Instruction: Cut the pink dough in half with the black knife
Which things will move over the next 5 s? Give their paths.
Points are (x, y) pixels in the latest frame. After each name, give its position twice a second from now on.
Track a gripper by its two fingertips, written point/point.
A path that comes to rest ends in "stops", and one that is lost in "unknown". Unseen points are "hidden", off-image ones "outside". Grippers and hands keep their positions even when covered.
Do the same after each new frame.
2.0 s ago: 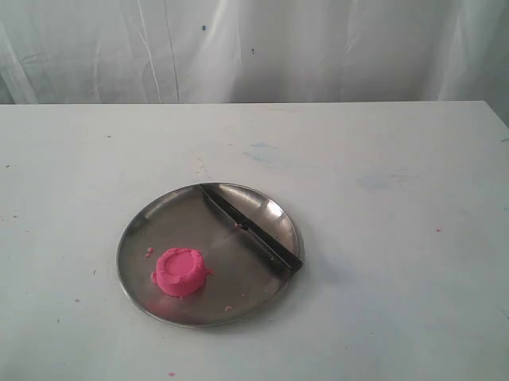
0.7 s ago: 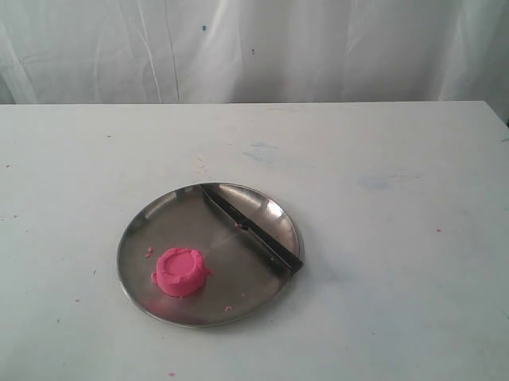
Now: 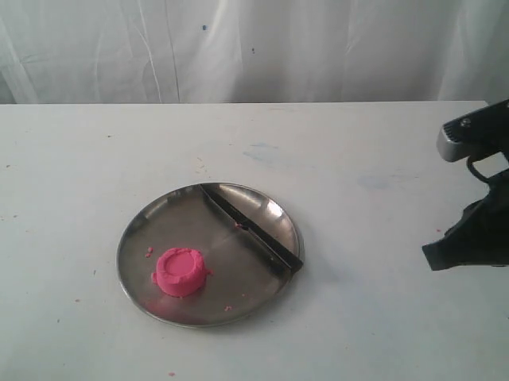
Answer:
robot's left gripper: outside outside outside outside outside (143, 244)/(166, 275) (105, 214)/(109, 216) (158, 264)/(160, 266) (159, 244)/(161, 246) (131, 242)/(133, 244) (133, 239)/(136, 241)
robot's right gripper: (452, 244)/(452, 244) (367, 298)/(367, 298) (350, 278)/(358, 270) (337, 261)/(348, 254) (343, 260)/(354, 251) (350, 250)/(361, 243) (350, 247)/(361, 240) (341, 260)/(352, 253) (283, 229)/(292, 223) (263, 230)/(284, 214) (251, 239)/(272, 222)

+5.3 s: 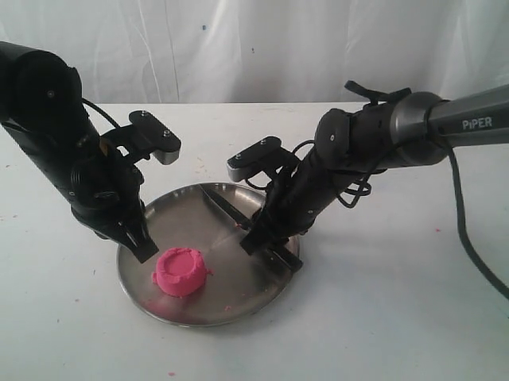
black knife: (254, 229) (253, 219) (258, 210) (281, 250) (280, 258) (278, 260) (278, 260) (278, 260) (277, 261) (272, 264) (267, 267)
robot's left gripper: (134, 238)/(136, 240) (135, 237)/(137, 239) (136, 235)/(139, 237) (141, 235)/(143, 237) (143, 234)/(145, 236) (143, 234)/(146, 235) (143, 234)/(145, 236) (139, 240)/(141, 242) (141, 239)/(143, 241) stops
robot's right gripper: (253, 246)/(273, 229) (257, 248)/(271, 236) (261, 222)/(271, 213) (284, 264)/(296, 255) (285, 279)/(296, 270) (281, 281)/(299, 267) (330, 219)/(353, 203) (316, 254)/(341, 257) (299, 270)/(319, 277) (280, 292)/(298, 298) (283, 300)/(290, 303)

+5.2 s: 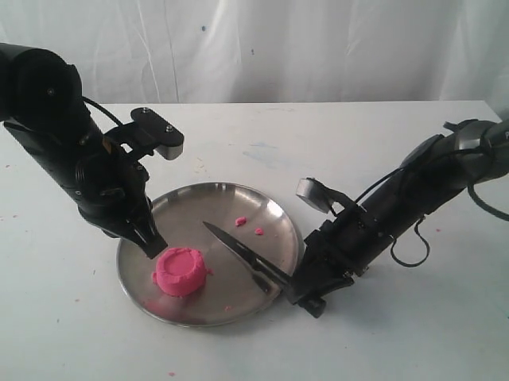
black knife: (266, 268) (287, 239) (310, 203) (312, 205) (309, 208) (303, 208) (272, 216) (229, 235) (227, 233) (239, 238) (236, 244)
pink dough: (181, 271) (181, 271) (181, 271) (181, 271) (183, 268) (193, 248) (195, 244) stops
robot's left gripper: (143, 237)/(145, 239) (148, 228)/(151, 230) (146, 240)/(149, 242) (153, 286)/(156, 288) (165, 291)/(167, 293) (185, 257)/(188, 259) (166, 199)/(168, 201) (171, 195)/(173, 197) (160, 208)/(163, 210) stops
robot's right gripper: (283, 300)/(290, 302) (305, 269)/(313, 268) (330, 249)/(342, 242) (321, 238)/(334, 235) (317, 235)/(331, 233) (314, 236)/(327, 234) (285, 233)/(297, 229) (245, 254)/(255, 248) (245, 255)/(254, 248) (263, 263)/(272, 256) (258, 267)/(267, 258)

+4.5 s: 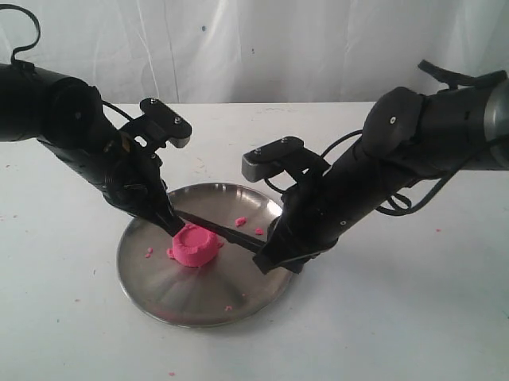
black knife: (239, 238) (236, 244) (233, 248) (232, 252) stops
robot's left gripper: (160, 209)/(162, 211) (160, 212)/(162, 214) (160, 212)/(162, 214) (162, 215)/(164, 216) (175, 214)/(177, 215) (180, 208)/(182, 209) (176, 216)/(179, 218) (178, 215)/(181, 216) (176, 180)/(179, 181) (170, 226)/(172, 227) (180, 207)/(183, 208)
robot's right gripper: (263, 263)/(272, 256) (258, 267)/(267, 258) (260, 274)/(267, 263) (263, 281)/(270, 271) stops

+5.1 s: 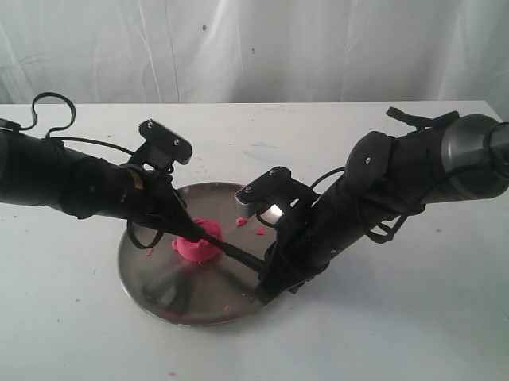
black knife: (232, 252) (232, 252) (233, 255) (233, 257) (233, 259) (234, 264) (232, 268) stops
pink dough: (199, 240) (199, 240) (199, 240) (199, 240) (199, 240) (198, 244) (198, 250) stops
robot's left gripper: (182, 208)/(184, 209) (186, 212)/(188, 213) (186, 213)/(188, 214) (186, 204)/(188, 206) (138, 238)/(140, 240) (163, 195)/(165, 196) (168, 223)/(171, 224) (175, 227)/(177, 229) (179, 229)/(181, 230) stops
robot's right gripper: (263, 283)/(271, 273) (263, 284)/(271, 275) (264, 293)/(272, 284) (263, 292)/(271, 284) (262, 294)/(271, 286) (261, 307)/(270, 298) (261, 312)/(269, 303) stops

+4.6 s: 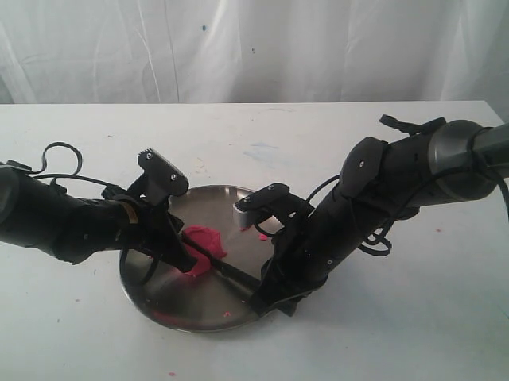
robot's left gripper: (180, 229)/(182, 231) (180, 230)/(182, 232) (180, 230)/(182, 232) (183, 191)/(185, 193) (160, 209)/(163, 210) (161, 227)/(164, 227) (163, 237)/(166, 238) (172, 232)/(174, 232) (171, 185)/(173, 185) (127, 173)/(130, 174) (85, 133)/(88, 135)

